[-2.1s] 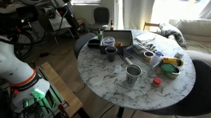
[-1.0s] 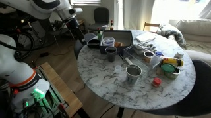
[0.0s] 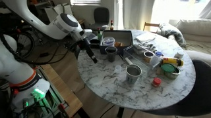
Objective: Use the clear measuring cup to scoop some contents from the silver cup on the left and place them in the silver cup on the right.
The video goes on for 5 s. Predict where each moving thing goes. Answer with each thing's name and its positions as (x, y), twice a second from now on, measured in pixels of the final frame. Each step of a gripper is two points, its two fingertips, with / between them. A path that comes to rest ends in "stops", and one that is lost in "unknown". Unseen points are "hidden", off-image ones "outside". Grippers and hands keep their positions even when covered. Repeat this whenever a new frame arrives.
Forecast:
clear measuring cup: (117, 69) (117, 69) (117, 69) (117, 69) (117, 69) (117, 69) (115, 66) (113, 62) (111, 56) (109, 47) (110, 46)
gripper: (97, 61)/(97, 62) (100, 61)/(98, 64) (106, 65)/(104, 69) (112, 68)/(109, 72) (115, 70)/(112, 74) (117, 73)/(115, 75) (116, 74)/(116, 75) (114, 70)/(114, 71) (109, 61)/(109, 61) (109, 50)/(108, 51) (109, 50)/(109, 50)

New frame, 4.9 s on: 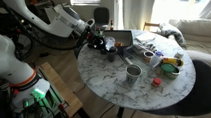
clear measuring cup: (109, 45) (111, 47) (112, 49) (111, 51) (111, 51) (110, 51) (110, 51) (110, 51) (110, 52) stops
gripper: (109, 50)/(108, 50) (111, 51)/(111, 52) (111, 51)/(110, 52) (109, 52)/(108, 52) (107, 53)/(106, 53) (106, 53)/(106, 53) (105, 52)/(105, 52) (105, 52)/(104, 51) (107, 52)/(106, 52) (108, 53)/(107, 52) (109, 53)/(109, 53)

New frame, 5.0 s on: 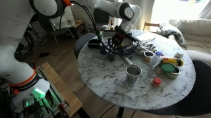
clear measuring cup: (111, 53) (112, 53) (114, 53) (115, 51) (115, 51) (116, 50) (117, 50) (119, 49) (121, 52) (124, 59) (127, 61)
dark silver cup: (111, 54) (112, 53) (114, 53) stops
gripper: (109, 53)/(109, 53) (111, 54)/(111, 54) (114, 53)/(113, 52) (113, 50)/(113, 50) (112, 50)/(112, 50) (112, 49)/(112, 49) (110, 46)/(110, 47) (111, 45)/(111, 45) (115, 53)/(115, 53) (117, 62)/(117, 62) (120, 63)/(119, 63)

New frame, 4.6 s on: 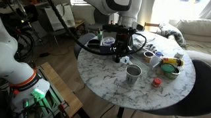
clear measuring cup: (124, 60) (128, 62) (131, 63) (132, 65) (131, 68) (131, 66) (132, 59) (121, 53) (115, 58) (115, 65) (117, 67)
gripper: (118, 63)/(117, 62) (120, 64)/(120, 63) (125, 67)/(125, 67) (125, 68)/(125, 67) (122, 70)/(122, 69) (123, 70)/(123, 69) (124, 65)/(124, 64) (114, 55)/(114, 55) (107, 59)/(107, 58) (107, 67)/(107, 67) (108, 68)/(108, 68)

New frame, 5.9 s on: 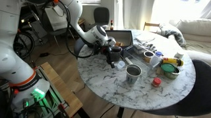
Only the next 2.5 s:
gripper: (114, 67)/(114, 67) (120, 67)/(120, 67) (119, 68)/(118, 68) (117, 67)/(113, 69) (113, 60)/(105, 64) (109, 62)/(100, 63)

